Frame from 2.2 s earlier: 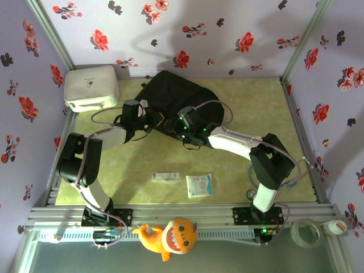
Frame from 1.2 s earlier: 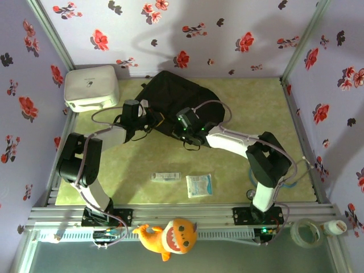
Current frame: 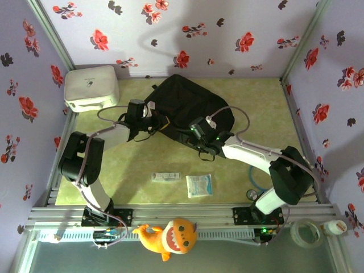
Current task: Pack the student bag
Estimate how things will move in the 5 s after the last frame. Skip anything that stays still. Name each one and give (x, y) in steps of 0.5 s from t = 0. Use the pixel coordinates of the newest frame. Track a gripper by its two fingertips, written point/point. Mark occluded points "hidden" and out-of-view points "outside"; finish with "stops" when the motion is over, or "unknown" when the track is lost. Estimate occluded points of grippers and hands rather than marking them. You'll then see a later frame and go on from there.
black backpack: (189, 110) (187, 111) (184, 111) (182, 108) (180, 106) (180, 107) (180, 107) (180, 106) (176, 101) stops
robot's left gripper: (169, 121)/(169, 121) (167, 119)/(167, 119) (163, 114)/(164, 114) (149, 123)/(155, 117) (167, 131)/(171, 124) (169, 127)/(169, 127) (169, 127)/(169, 127) (168, 125)/(168, 125) (157, 114)/(158, 113) (149, 129)/(155, 121) (162, 127)/(165, 122)
robot's right gripper: (194, 139)/(194, 139) (203, 141)/(203, 141) (206, 140)/(206, 140) (186, 133)/(186, 133) (184, 131)/(184, 131) (193, 137)/(193, 137) (202, 139)/(202, 139) (204, 138)/(204, 138) (173, 138)/(173, 138) (167, 135)/(167, 135) (169, 135)/(169, 135)

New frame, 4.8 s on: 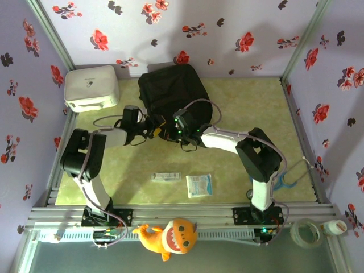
black backpack: (175, 100) (176, 100) (176, 100) (175, 101) (171, 100) (170, 100) (170, 100) (172, 101) (183, 102) (191, 102) (189, 101)
robot's left gripper: (161, 129)/(165, 121) (163, 125)/(163, 124) (163, 126)/(163, 126) (152, 125)/(156, 120) (146, 134)/(151, 125) (152, 131)/(154, 125) (152, 131)/(152, 131) (153, 130)/(153, 130) (158, 125)/(158, 125) (140, 118)/(145, 113) (155, 129)/(161, 122)
robot's right gripper: (167, 135)/(167, 135) (177, 135)/(177, 135) (188, 136)/(188, 136) (187, 133)/(187, 133) (164, 128)/(164, 128) (161, 130)/(161, 130) (177, 134)/(177, 134) (191, 132)/(191, 132) (187, 141)/(187, 141) (166, 135)/(166, 135) (165, 134)/(165, 134)

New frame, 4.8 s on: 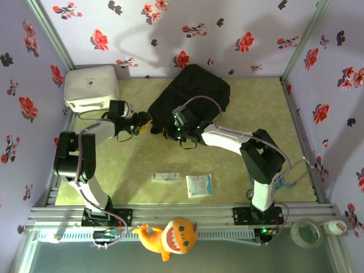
black backpack: (189, 101) (188, 101) (188, 101) (187, 102) (187, 105) (188, 108) (190, 110) stops
robot's left gripper: (146, 126)/(151, 119) (160, 126)/(162, 123) (160, 125)/(161, 124) (159, 126)/(159, 126) (159, 130)/(159, 130) (160, 132)/(160, 131) (174, 144)/(178, 141) (163, 134)/(178, 131) (177, 101)/(191, 102) (193, 105)/(203, 108) (198, 108)/(207, 113)
robot's right gripper: (165, 134)/(165, 134) (168, 137)/(168, 137) (185, 137)/(185, 137) (199, 132)/(199, 132) (206, 128)/(206, 128) (208, 127)/(208, 127) (219, 121)/(231, 128) (216, 120)/(228, 129) (212, 119)/(219, 125) (207, 129)/(210, 134) (214, 124)/(219, 131)

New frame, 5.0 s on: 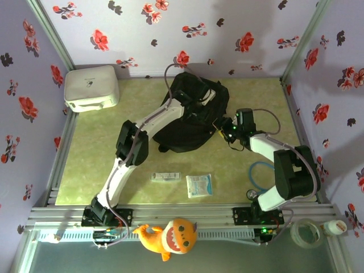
robot's left gripper: (199, 108)/(207, 113) (197, 107)/(202, 109) (199, 107)/(201, 108) (198, 108)/(200, 108) (198, 107)/(200, 107) (199, 105)/(202, 105) (200, 107)/(200, 107) (195, 102)/(195, 102) (191, 102)/(191, 102) (173, 94)/(173, 94) (161, 97)/(161, 97)
robot's right gripper: (214, 124)/(219, 131) (215, 125)/(220, 132) (215, 126)/(220, 132) (215, 126)/(220, 133) (215, 126)/(220, 133) (215, 126)/(220, 132) (216, 126)/(220, 132) (214, 121)/(219, 126) (215, 123)/(217, 125) stops

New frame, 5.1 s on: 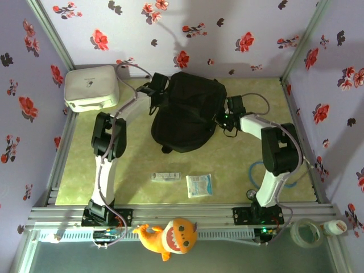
black backpack: (189, 112) (180, 111) (180, 111) (180, 111) (180, 111) (180, 111) (180, 111) (180, 111) (183, 112) (184, 114) (186, 115)
clear plastic case with label: (166, 177) (166, 177) (166, 177) (166, 177) (166, 177) (166, 176) (166, 172) (176, 144) (195, 127) (192, 125) (189, 123)
robot's left gripper: (159, 100)/(159, 100) (146, 111)/(152, 110) (122, 111)/(136, 106) (102, 120)/(119, 111) (103, 121)/(120, 112) (104, 122)/(121, 113) (111, 124)/(127, 114) (140, 126)/(152, 118) (162, 130)/(167, 127) (171, 143)/(179, 139) (174, 119)/(186, 113)
robot's right gripper: (216, 120)/(216, 121) (209, 105)/(216, 108) (182, 134)/(197, 131) (162, 171)/(171, 157) (168, 182)/(174, 168) (170, 180)/(174, 170) (171, 177)/(174, 169) (180, 153)/(187, 146) (196, 137)/(205, 133) (197, 132)/(206, 130) (190, 134)/(198, 131)

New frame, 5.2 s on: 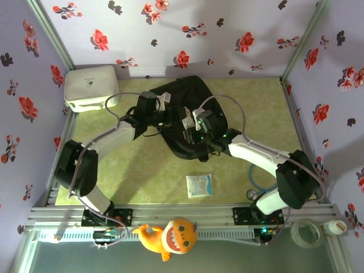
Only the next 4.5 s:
black backpack: (187, 116) (187, 116) (187, 116) (187, 116) (187, 116) (187, 116) (187, 116) (187, 117) (185, 120) (183, 123)
clear plastic case with label: (188, 122) (185, 114) (181, 106) (182, 100) (183, 98) (185, 102) (192, 107) (194, 111) (194, 116) (193, 121)
robot's left gripper: (178, 119)/(187, 114) (183, 118)/(185, 116) (178, 103)/(179, 101) (179, 96)/(179, 95) (179, 95)/(179, 93) (165, 103)/(169, 96) (151, 115)/(156, 110) (156, 113)/(156, 113) (150, 129)/(154, 126) (161, 108)/(170, 108)
robot's right gripper: (188, 132)/(196, 130) (184, 130)/(193, 127) (192, 113)/(204, 117) (187, 104)/(193, 112) (187, 103)/(189, 106) (190, 106)/(191, 108) (197, 111)/(199, 113) (199, 113)/(201, 115) (200, 120)/(202, 122) (196, 123)/(198, 125)

